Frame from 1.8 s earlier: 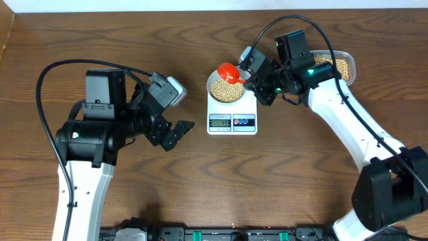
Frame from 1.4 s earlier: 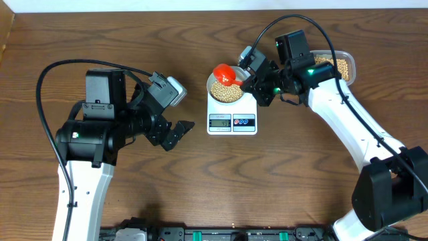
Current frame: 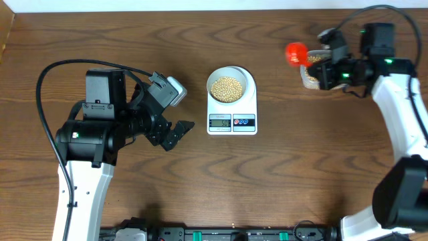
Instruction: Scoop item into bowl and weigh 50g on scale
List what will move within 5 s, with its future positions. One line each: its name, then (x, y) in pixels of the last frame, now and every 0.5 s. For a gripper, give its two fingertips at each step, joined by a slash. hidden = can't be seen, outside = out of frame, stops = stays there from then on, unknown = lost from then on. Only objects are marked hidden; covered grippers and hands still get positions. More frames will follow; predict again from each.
red measuring scoop: (302, 58) (342, 61) (330, 56) (243, 70) (242, 75) (243, 76) (244, 76) (244, 76) (259, 63) (337, 41) (354, 80)
robot's right gripper: (310, 70)/(310, 70) (348, 74)/(348, 74) (331, 68)/(331, 68) (254, 81)/(254, 81) (248, 87)/(248, 87) (253, 85)/(253, 85) (254, 85)/(254, 85) (255, 84)/(255, 84) (254, 77)/(254, 77) (346, 56)/(346, 56) (365, 89)/(365, 89)

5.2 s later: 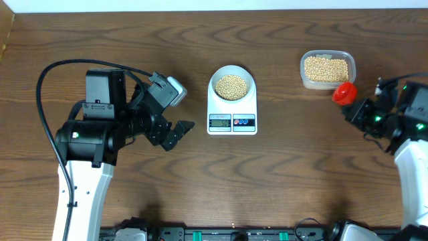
red measuring scoop: (348, 99) (321, 108) (307, 112) (306, 112) (312, 113) (323, 118) (326, 122) (329, 125) stops
robot's right gripper: (345, 107)/(345, 107) (320, 118)/(320, 118) (307, 120)/(307, 120) (306, 119)/(308, 124) (304, 110)/(313, 124) (325, 109)/(350, 119) (319, 109)/(344, 115) (310, 113)/(341, 115) (341, 69)/(383, 68) (371, 45)/(427, 44) (366, 44)/(421, 43)

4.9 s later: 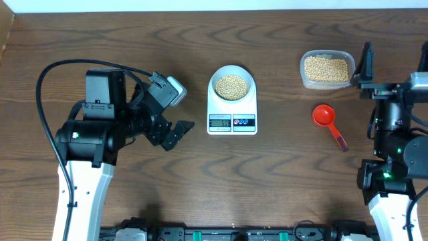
robot's right gripper: (368, 44)/(424, 42) (351, 52)/(402, 48) (335, 73)/(378, 70) (317, 100)/(356, 89) (314, 124)/(353, 114) (310, 136)/(347, 127) (313, 138)/(350, 130) (315, 137)/(353, 131) (327, 133)/(365, 134) stops

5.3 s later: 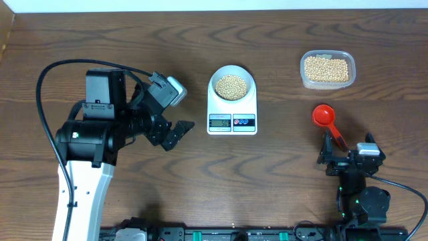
robot's left gripper: (168, 96)/(192, 124) (161, 103)/(187, 133) (143, 134)/(178, 150) (132, 135)/(168, 141) (129, 136)/(163, 138) (122, 137)/(156, 135) stops

